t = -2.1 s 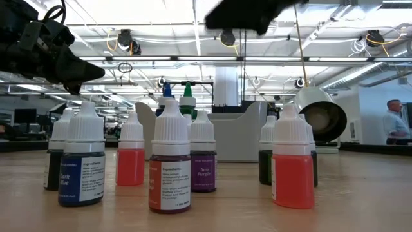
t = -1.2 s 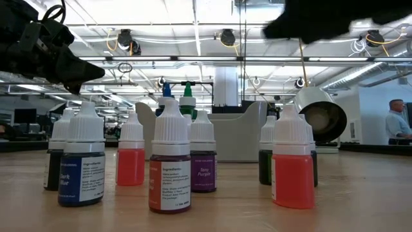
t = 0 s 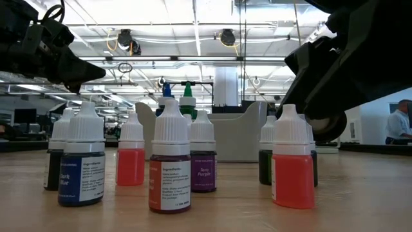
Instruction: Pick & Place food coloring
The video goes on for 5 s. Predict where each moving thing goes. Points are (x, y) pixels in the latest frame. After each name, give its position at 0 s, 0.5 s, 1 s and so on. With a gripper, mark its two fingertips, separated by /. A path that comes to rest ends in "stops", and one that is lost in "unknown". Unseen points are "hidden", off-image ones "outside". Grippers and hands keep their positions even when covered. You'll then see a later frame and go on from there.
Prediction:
small blue food coloring bottle: (303, 153) (303, 153) (300, 152) (301, 152) (308, 153) (274, 110) (241, 67) (221, 41) hidden hidden hidden
robot's right gripper: (294, 123)/(276, 125) (302, 148)/(282, 147) (289, 153)/(274, 151) (285, 141)/(275, 141) (293, 141)/(285, 143) (281, 110)/(276, 111) outside (220, 70)/(221, 70) (220, 115)/(221, 115) (221, 126)/(223, 126) (221, 129)/(223, 129)

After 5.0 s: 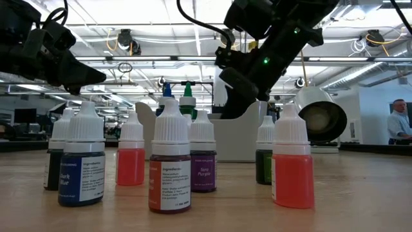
gray plastic caddy: (202, 134) (214, 134) stops
robot's right gripper: (221, 129)/(223, 129) (225, 137)/(227, 137) (220, 134)/(223, 134) (216, 91)/(219, 92) (238, 5)/(234, 15) (273, 58)/(262, 64) (264, 69)/(255, 73) (246, 52)/(234, 62) (253, 105)/(237, 106) (267, 132)/(250, 132) (264, 129)/(248, 130)

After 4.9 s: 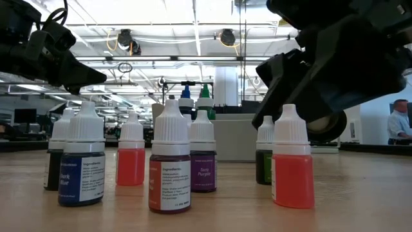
small green food coloring bottle: (268, 152) (268, 152) (262, 152) (261, 151) (261, 151) (262, 151) (244, 142) (243, 131) (243, 119) (242, 108) hidden
robot's right gripper: (268, 132)/(251, 133) (262, 128)/(246, 130) (257, 150)/(243, 149) (257, 142)/(241, 143) (255, 140)/(239, 141) (252, 140)/(241, 140) (230, 128)/(226, 128) (225, 12)/(225, 14) (225, 72)/(227, 72) (239, 102)/(241, 103) (232, 126)/(234, 125)

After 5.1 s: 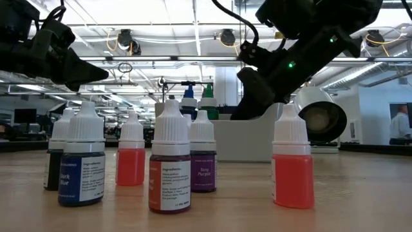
gray plastic caddy: (221, 134) (221, 134) (229, 134) (237, 134) stops
robot's left gripper: (109, 75)/(109, 75) (109, 75)/(109, 75) (109, 77)/(109, 77) (108, 79)/(108, 78) (108, 79)/(108, 78) (108, 80)/(108, 80) (108, 81)/(108, 80) (108, 81)/(108, 80) (106, 82)/(106, 82) (76, 61)/(74, 60) (56, 14)/(53, 11)
robot's right gripper: (233, 126)/(235, 126) (233, 130)/(235, 129) (242, 131)/(244, 131) (243, 133)/(245, 132) (238, 121)/(242, 121) (246, 19)/(245, 20) (284, 26)/(284, 26) (301, 5)/(300, 5) (292, 18)/(292, 18) (296, 11)/(296, 11) (296, 11)/(296, 11)

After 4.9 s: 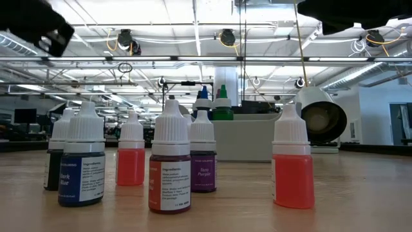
small black food coloring bottle: (64, 151) (64, 151) (64, 151) (64, 151) (64, 151) (56, 152) (46, 152) stops
robot's left gripper: (61, 19)/(59, 17) (92, 66)/(89, 65) (140, 30)/(138, 29) (97, 60)/(81, 48) (93, 110)/(38, 97) (92, 133)/(33, 126) (71, 124)/(4, 113) (82, 128)/(20, 122) (85, 129)/(22, 124) (78, 135)/(6, 130) (84, 133)/(16, 128)
robot's right gripper: (296, 11)/(296, 11) (296, 7)/(296, 7) (304, 4)/(304, 4) outside outside stops

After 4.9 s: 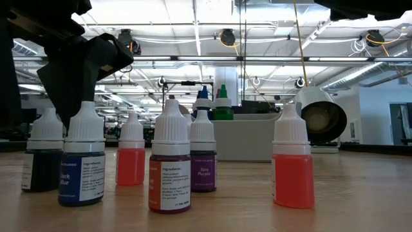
small black food coloring bottle: (44, 152) (44, 152) (40, 152) (11, 147) (51, 167) (61, 174) (60, 175) (64, 174) (83, 141) (145, 67) (199, 29)
robot's left gripper: (82, 133)/(11, 128) (75, 131)/(36, 129) (74, 132)/(40, 129) (42, 124)/(39, 124) (65, 52)/(64, 52) (59, 139)/(15, 143) (85, 145)/outside (74, 181)/(32, 192) (63, 164)/(44, 168) (156, 57)/(147, 60) (199, 44)/(195, 45)
robot's right gripper: (313, 0)/(313, 0) (313, 0)/(313, 0) (313, 0)/(313, 0) (313, 0)/(313, 0) (313, 0)/(313, 0) (313, 0)/(313, 0) (313, 1)/(313, 1) (313, 1)/(313, 1) (313, 2)/(313, 2) (285, 27)/(283, 27) (226, 35)/(223, 15)

